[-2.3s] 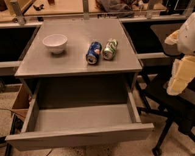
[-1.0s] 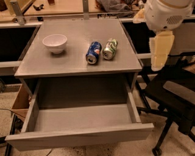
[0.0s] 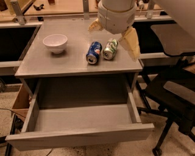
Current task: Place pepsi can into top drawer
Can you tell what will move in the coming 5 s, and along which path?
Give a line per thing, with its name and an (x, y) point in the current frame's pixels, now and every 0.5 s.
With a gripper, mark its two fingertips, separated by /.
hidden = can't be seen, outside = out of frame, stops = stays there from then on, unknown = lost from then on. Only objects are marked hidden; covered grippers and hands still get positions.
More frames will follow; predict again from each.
robot gripper with yellow fingers: (89, 31)/(135, 61) (75, 29)/(123, 53) (70, 29)/(118, 51) (68, 29)/(117, 50) (66, 30)/(115, 45) (68, 31)/(116, 41) (72, 33)/(117, 41) (72, 35)/(114, 44) (72, 37)/(111, 48) (72, 38)/(109, 52) (73, 41)/(108, 56)

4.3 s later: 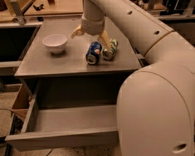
blue pepsi can: (94, 53) (94, 53) (94, 53) (94, 53) (92, 52) (90, 50) (90, 50) (91, 54) (93, 65) (95, 74) (96, 81)
robot gripper with yellow fingers: (72, 38)/(109, 51) (73, 40)/(108, 55) (73, 42)/(107, 58) (75, 46)/(104, 61) (79, 49)/(99, 61) (82, 50)/(96, 58) (82, 50)/(97, 59) (82, 55)/(99, 64) (84, 65)/(100, 75) (86, 74)/(101, 85) (87, 79)/(101, 92)

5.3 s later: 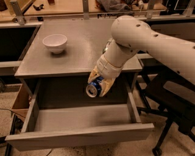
blue pepsi can: (97, 86) (99, 87) (101, 89) (102, 90) (105, 91) (107, 95) (109, 96) (109, 97) (109, 97) (106, 101) (100, 115)
robot gripper with yellow fingers: (89, 82)/(101, 96) (91, 84)/(101, 98) (94, 86)/(104, 100) (94, 86)/(104, 100) (97, 87)/(105, 102) (100, 91)/(109, 105) (101, 92)/(110, 107) (101, 93)/(109, 107) (101, 94)/(109, 108) (100, 90)/(110, 109) (98, 85)/(114, 115)

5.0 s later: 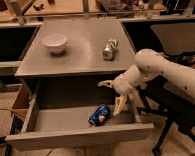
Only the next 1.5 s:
robot gripper with yellow fingers: (98, 85)/(114, 115) (99, 82)/(119, 117) (103, 82)/(125, 120) (110, 82)/(133, 125)

